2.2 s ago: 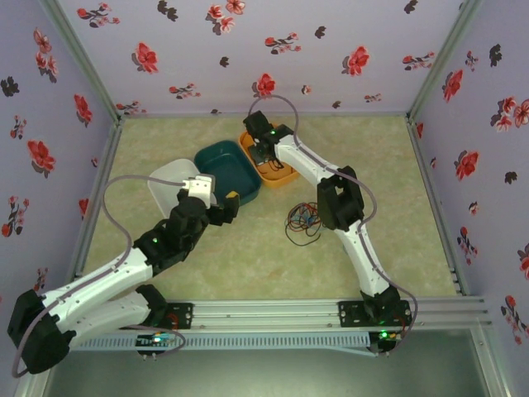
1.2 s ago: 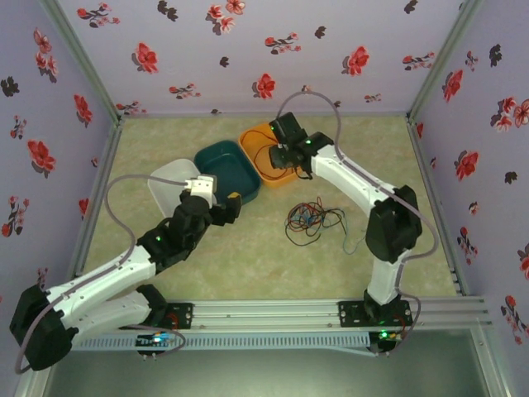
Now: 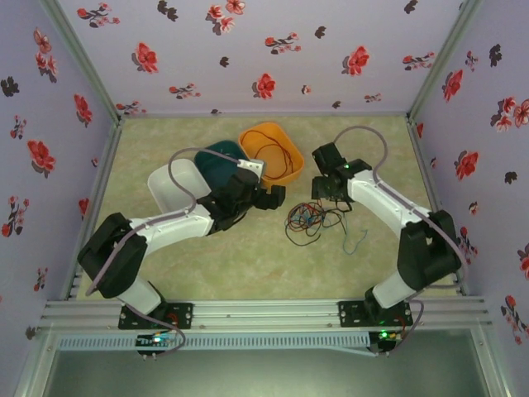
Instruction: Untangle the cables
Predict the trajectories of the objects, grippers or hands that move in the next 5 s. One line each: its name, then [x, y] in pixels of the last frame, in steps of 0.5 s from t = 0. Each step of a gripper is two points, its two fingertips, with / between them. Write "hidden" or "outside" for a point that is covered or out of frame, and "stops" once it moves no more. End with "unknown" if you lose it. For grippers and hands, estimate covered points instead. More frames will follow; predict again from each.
red cable: [308, 216] [308, 216] [309, 214] [310, 213] [314, 208] [318, 204] [324, 198] [335, 184] [355, 162] [357, 154] [336, 157]
red cable: [307, 218] [307, 218] [307, 217] [308, 216] [311, 214] [314, 212] stops
black cable bundle: [311, 222] [311, 222] [311, 222] [311, 221] [313, 219] [316, 217] [318, 215] [320, 213] [319, 215] stops
robot's left gripper: [253, 183]/[280, 188] [255, 184]/[282, 188] [255, 184]/[282, 188] [255, 184]/[282, 189] [262, 184]/[287, 190] [295, 189]/[314, 208] [315, 191]/[324, 202] [314, 203]/[317, 207] [314, 212]/[315, 214] [310, 215]/[318, 227] [295, 204]/[312, 226]
robot's right gripper: [320, 192]/[343, 194] [317, 199]/[327, 198] [318, 203]/[321, 203] [322, 190]/[323, 190] [329, 174]/[329, 174] [331, 171]/[331, 171] [332, 171]/[333, 171] [345, 158]/[346, 158] [376, 141]/[376, 141] [376, 140]/[377, 140] [351, 140]/[352, 140]

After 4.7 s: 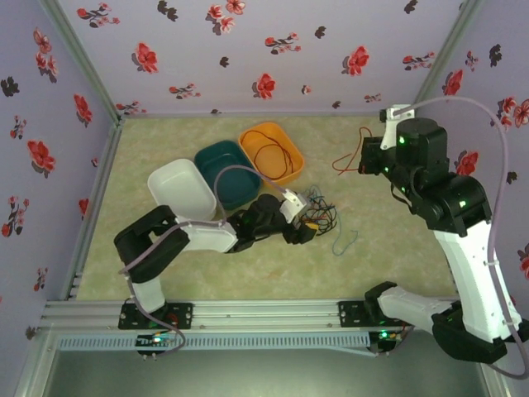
red cable: [351, 156] [325, 159] [301, 161] [283, 166] [272, 171] [266, 165] [267, 157] [268, 149] [269, 143] [272, 153] [273, 157]
robot's left gripper: [306, 211]/[318, 227] [288, 194]/[307, 217] [259, 168]/[283, 188] [253, 157]/[279, 171] [243, 158]/[268, 163] [229, 165]/[254, 165] [211, 175]/[238, 174] [203, 177]/[230, 175] [203, 178]/[231, 176] [204, 182]/[232, 180] [206, 182]/[234, 181]
robot's right gripper: [368, 140]/[368, 140] [341, 138]/[342, 138] [314, 146]/[314, 145] [289, 153]/[289, 153] [276, 155]/[276, 155] [278, 150]/[278, 149] [293, 116]/[294, 116] [285, 111]/[285, 111] [280, 122]/[280, 122] [285, 143]/[285, 143] [286, 152]/[287, 153]

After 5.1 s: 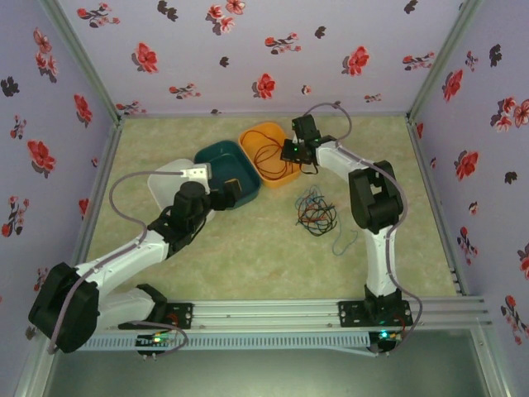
red cable: [316, 215] [316, 215] [316, 215] [316, 215] [316, 215] [316, 217] [313, 222] [298, 227] stops
black cable bundle: [317, 218] [317, 218] [317, 218] [317, 218] [317, 218] [317, 218] [317, 227] [301, 234] stops
blue cable bundle: [324, 216] [324, 216] [324, 216] [324, 216] [324, 216] [324, 218] [325, 225] [314, 228] [312, 229] stops
robot's left gripper: [206, 182]/[234, 181] [206, 181]/[234, 180] [206, 180]/[235, 180] [248, 181]/[275, 190] [296, 178]/[318, 192] [315, 190]/[328, 201] [314, 215]/[314, 215] [294, 222]/[297, 225] [269, 209]/[286, 216] [250, 203]/[277, 210] [249, 204]/[277, 212]
robot's right gripper: [286, 155]/[286, 155] [286, 156]/[296, 157] [299, 151]/[328, 155] [348, 177]/[380, 187] [367, 195]/[396, 210] [375, 198]/[401, 217] [371, 196]/[397, 216] [337, 201]/[359, 212] [311, 196]/[327, 200] [302, 203]/[310, 205] [296, 209]/[302, 211]

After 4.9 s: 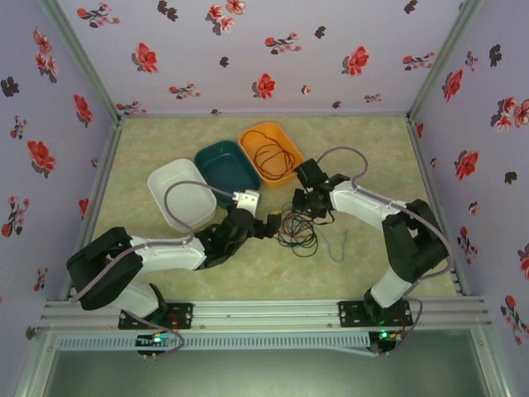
red cable: [295, 227] [295, 227] [295, 227] [297, 224] [302, 215] [307, 211] [308, 213] [308, 217] [310, 218] [311, 218] [309, 214]
black cable bundle: [298, 233] [298, 233] [298, 233] [298, 231] [301, 224] [304, 220] [305, 221] [306, 225] [308, 228] [309, 230] [311, 232]
blue cable bundle: [310, 229] [310, 229] [310, 229] [312, 229] [316, 226] [318, 224] [319, 225] [320, 228] [321, 231] [323, 233] [325, 234]
robot's left gripper: [249, 204]/[277, 211] [249, 204]/[276, 212] [249, 204]/[276, 212] [248, 205]/[276, 212] [259, 200]/[282, 209] [266, 192]/[281, 203] [287, 187]/[295, 196] [298, 197]/[299, 197] [311, 200]/[311, 200] [307, 195]/[307, 195] [300, 182]/[300, 182]
robot's right gripper: [298, 209]/[303, 211] [292, 208]/[298, 211] [291, 211]/[295, 212] [299, 206]/[300, 206] [305, 196]/[305, 196] [312, 188]/[312, 188] [311, 190]/[311, 190] [322, 197]/[335, 197] [324, 189]/[340, 194] [317, 209]/[333, 215] [317, 219]/[328, 224]

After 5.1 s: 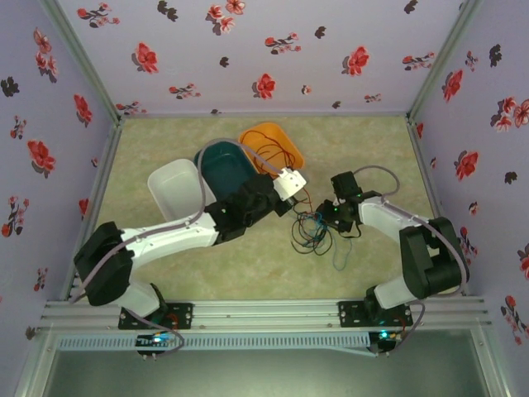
red cable: [307, 212] [299, 196] [280, 189] [246, 175] [243, 176] [240, 173] [237, 170] [238, 167] [239, 166] [239, 168] [256, 154]
robot's left gripper: [297, 179]/[297, 180] [279, 166]/[280, 167] [250, 153]/[250, 154] [216, 142]/[217, 143] [208, 141]/[209, 141] [209, 139]/[210, 139] [208, 137]/[209, 137] [213, 134]/[214, 134] [216, 137]/[216, 137] [217, 144]/[218, 144] [223, 143]/[224, 143]
robot's right gripper: [319, 219]/[330, 224] [326, 218]/[336, 224] [330, 218]/[341, 224] [334, 218]/[345, 224] [336, 204]/[352, 213] [340, 183]/[359, 190] [303, 188]/[323, 184] [267, 196]/[285, 187] [252, 184]/[266, 177] [259, 173]/[263, 171] [280, 148]/[280, 148]

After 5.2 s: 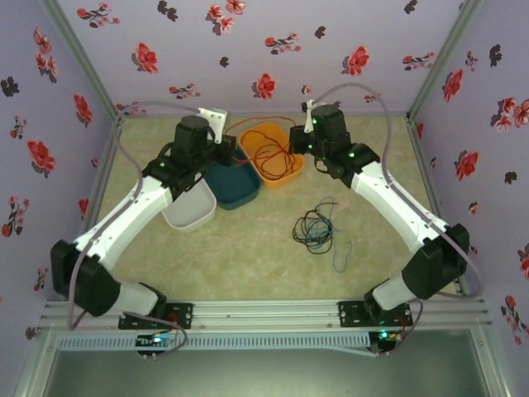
red cable: [264, 147] [276, 142] [277, 151] [277, 156] [275, 157] stops
robot's left gripper: [232, 138]/[232, 138] [251, 130]/[252, 130] [257, 130]/[261, 131] [251, 131]/[267, 133] [229, 125]/[257, 130] [218, 150]/[246, 154] [216, 159]/[244, 163] [217, 160]/[245, 164] [225, 165]/[253, 171] [268, 202]/[292, 218] [280, 218]/[301, 234]
robot's right gripper: [293, 132]/[294, 132] [302, 137]/[303, 137] [301, 147]/[302, 147] [303, 153]/[304, 153] [299, 157]/[299, 157] [289, 160]/[289, 160] [288, 166]/[289, 166] [289, 159]/[301, 158] [310, 176]/[333, 175] [335, 201]/[367, 206] [333, 215]/[363, 222]

